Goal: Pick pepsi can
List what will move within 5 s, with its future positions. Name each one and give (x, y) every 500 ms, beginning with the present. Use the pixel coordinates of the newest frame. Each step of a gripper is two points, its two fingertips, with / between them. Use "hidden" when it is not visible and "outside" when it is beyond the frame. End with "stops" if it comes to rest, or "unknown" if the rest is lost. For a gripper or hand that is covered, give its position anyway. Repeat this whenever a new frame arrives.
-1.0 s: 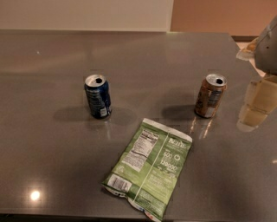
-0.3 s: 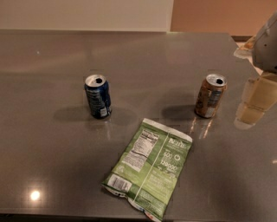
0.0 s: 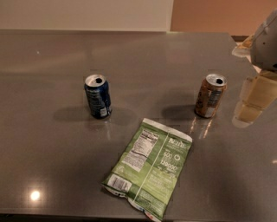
blue pepsi can: (98, 96) (98, 96) (98, 96) (98, 96) (98, 96) (98, 96) (98, 96) (98, 96) (98, 96) (101, 89) (105, 75)
robot gripper: (240, 124)/(235, 52) (194, 107)/(196, 46) (162, 101)/(170, 47) (137, 102)/(150, 51) (118, 105)/(134, 57) (103, 109)/(119, 64) (88, 113)/(105, 71) (88, 111)/(103, 71) (93, 102)/(100, 86) (97, 95)/(103, 79) (103, 81)/(108, 64)

